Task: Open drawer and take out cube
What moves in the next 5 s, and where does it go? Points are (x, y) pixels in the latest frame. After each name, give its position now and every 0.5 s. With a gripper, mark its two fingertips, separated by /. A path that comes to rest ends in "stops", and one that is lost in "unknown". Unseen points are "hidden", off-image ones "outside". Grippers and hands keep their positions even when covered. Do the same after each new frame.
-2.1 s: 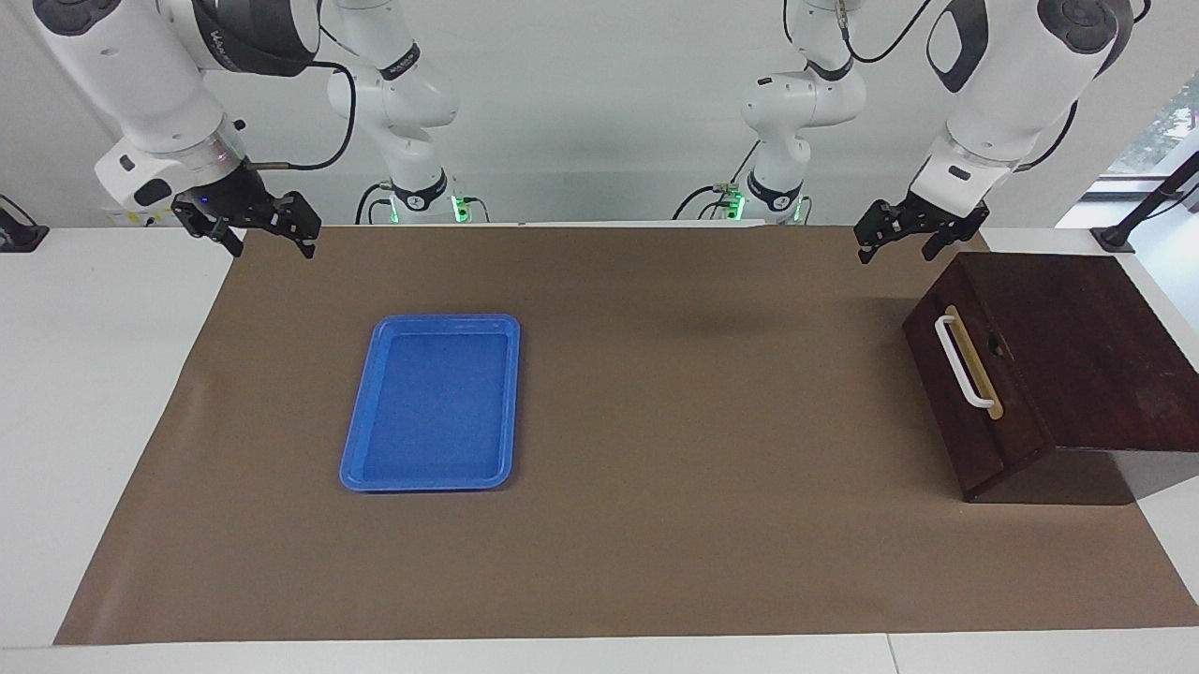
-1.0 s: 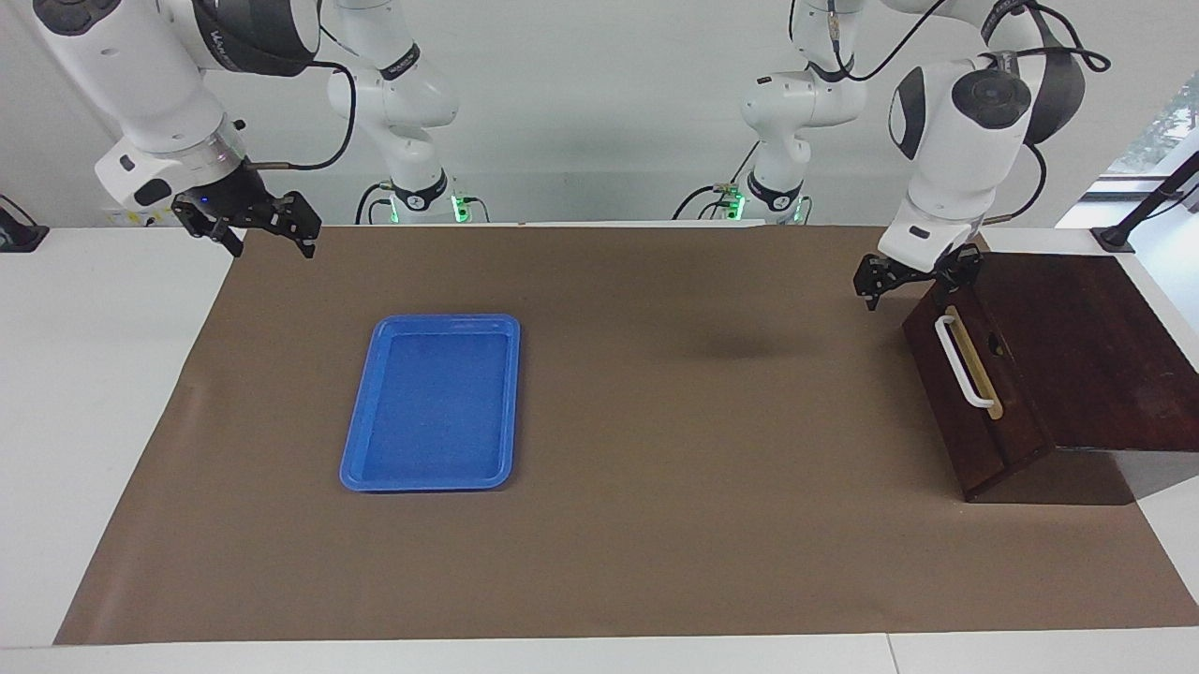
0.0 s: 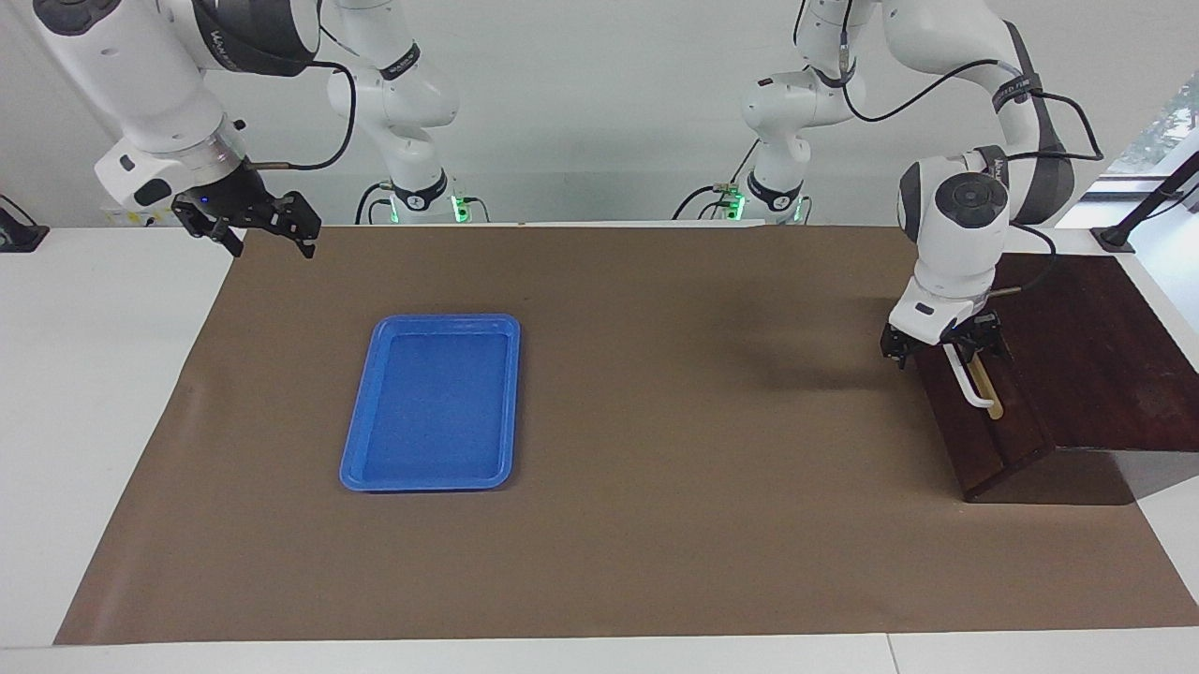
wooden drawer with white handle: (1042, 371) (1042, 371) (1039, 371) (1020, 371) (992, 371) (977, 371) stops
yellow cube: hidden hidden hidden (996, 358) (969, 358) (955, 358) stops
robot's left gripper: (907, 366)/(968, 359) (907, 374)/(968, 368) (904, 377)/(964, 371) (882, 378)/(943, 375) (851, 376)/(911, 377) (838, 374)/(898, 376) (827, 354)/(888, 355) (872, 322)/(935, 315) (949, 333)/(976, 295) (984, 354)/(961, 306) (995, 367)/(955, 322)

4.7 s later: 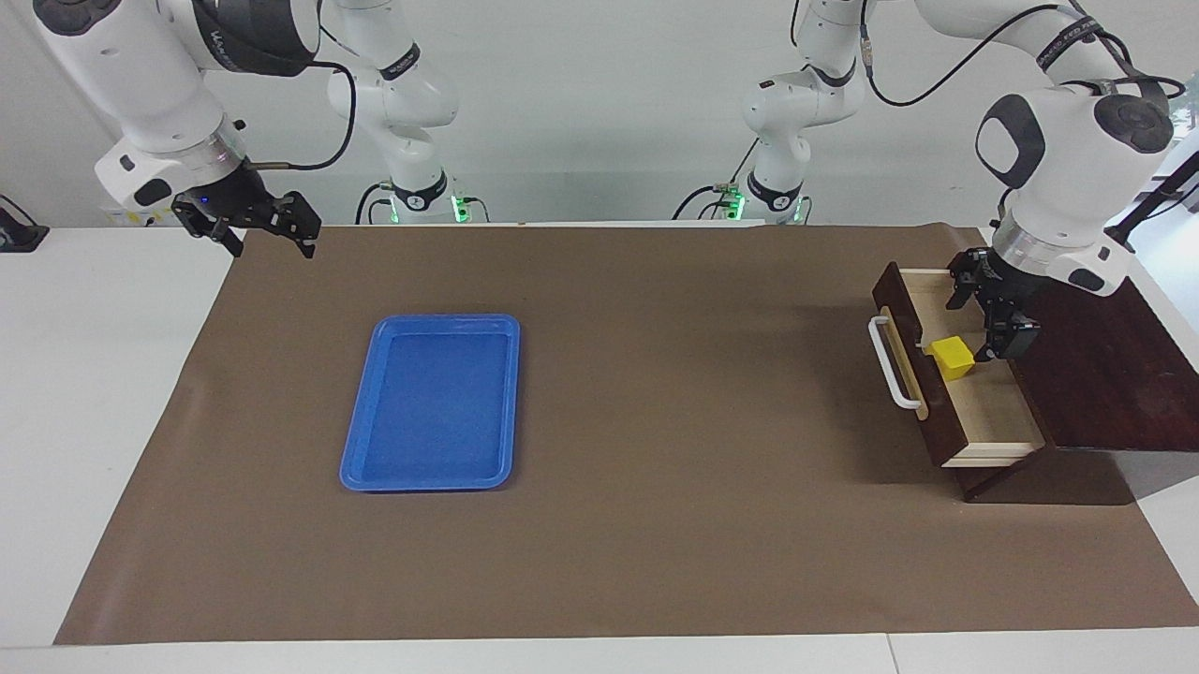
yellow cube: (952, 358) (952, 358) (952, 358) (952, 358) (952, 357) (969, 343) (863, 328) (770, 321) (714, 329) (697, 333) (694, 333)
robot's left gripper: (986, 361)/(952, 315) (1000, 369)/(957, 327) (989, 373)/(948, 332) (981, 374)/(945, 337) (970, 371)/(947, 346) (993, 351)/(969, 325) (879, 337)/(865, 307) (783, 333)/(771, 304) (729, 341)/(717, 313) (715, 345)/(703, 317) (710, 344)/(699, 316)
robot's right gripper: (241, 252)/(309, 253) (245, 252)/(312, 253) (245, 252)/(312, 253) (245, 252)/(312, 253) (245, 252)/(312, 253) (240, 251)/(307, 252) (304, 255)/(357, 266) (451, 264)/(479, 292) (564, 298)/(578, 331) (596, 297)/(611, 334) (634, 336)/(648, 380)

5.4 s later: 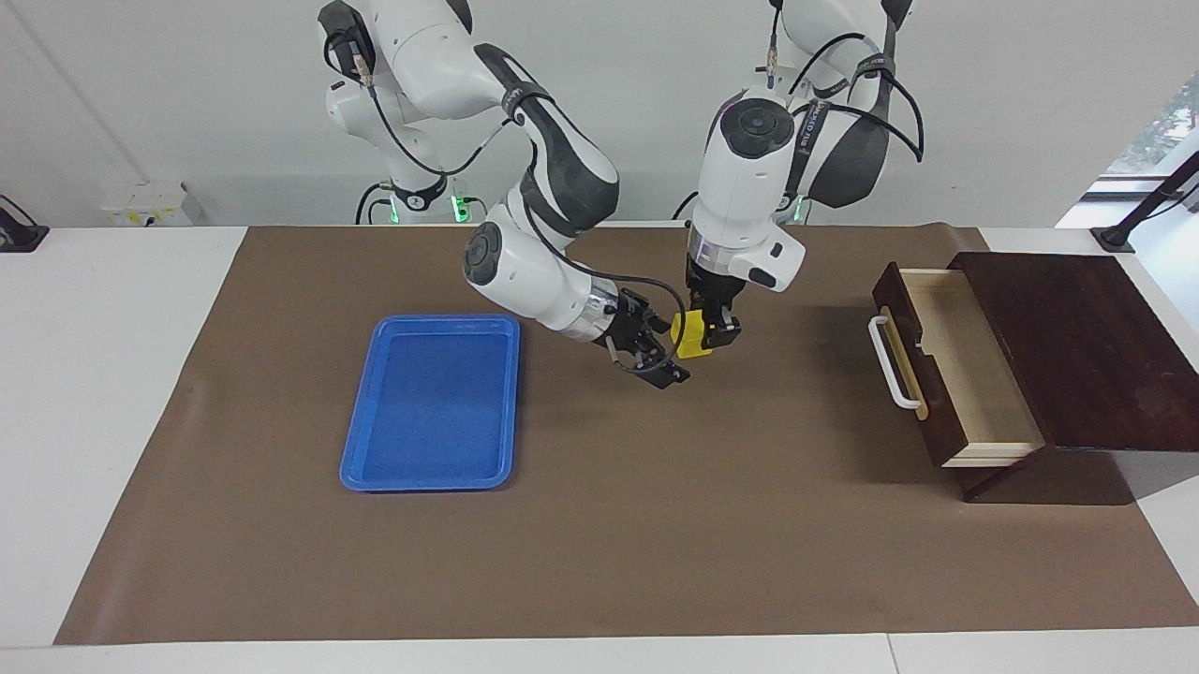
wooden drawer with white handle: (974, 371) (974, 371) (974, 371) (974, 371) (974, 371) (974, 371) (974, 371) (974, 371) (974, 371) (1001, 371) (1031, 371)
yellow cube: (691, 333) (691, 333) (691, 333) (688, 332) (686, 331) (686, 331) (625, 358) (518, 385) (446, 375) (428, 369) (429, 367)
robot's left gripper: (709, 346)/(698, 318) (709, 347)/(697, 319) (709, 348)/(698, 320) (707, 347)/(696, 319) (703, 347)/(692, 320) (715, 353)/(696, 309) (766, 366)/(749, 316) (845, 379)/(831, 331) (906, 380)/(893, 333) (930, 378)/(918, 332) (985, 372)/(973, 327)
robot's right gripper: (667, 333)/(684, 378) (670, 328)/(689, 372) (680, 320)/(700, 362) (683, 328)/(698, 361) (681, 334)/(692, 360) (678, 334)/(689, 360) (639, 356)/(646, 385) (486, 391)/(484, 421) (427, 376)/(425, 401) (434, 368)/(435, 391) (434, 367)/(436, 390)

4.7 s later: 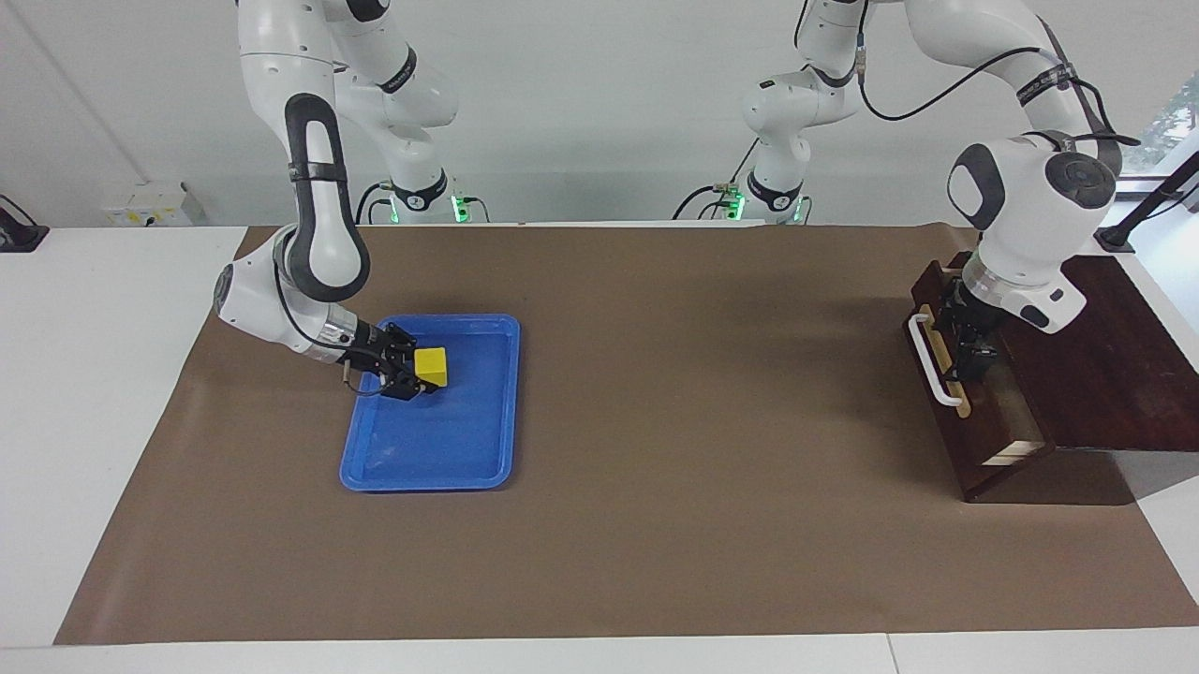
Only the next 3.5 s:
wooden drawer with white handle: (1014, 371) (1040, 371) stops
robot's left gripper: (949, 377)/(938, 331) (984, 372)/(972, 327) (970, 369)/(964, 324) (900, 317)/(934, 283) (878, 272)/(940, 265) (862, 265)/(922, 264) stops
robot's right gripper: (434, 367)/(436, 390) (434, 367)/(436, 390) (430, 368)/(431, 391) (430, 378)/(429, 402) (430, 372)/(429, 409) (414, 359)/(419, 397) (316, 307)/(356, 327) (234, 243)/(304, 246)

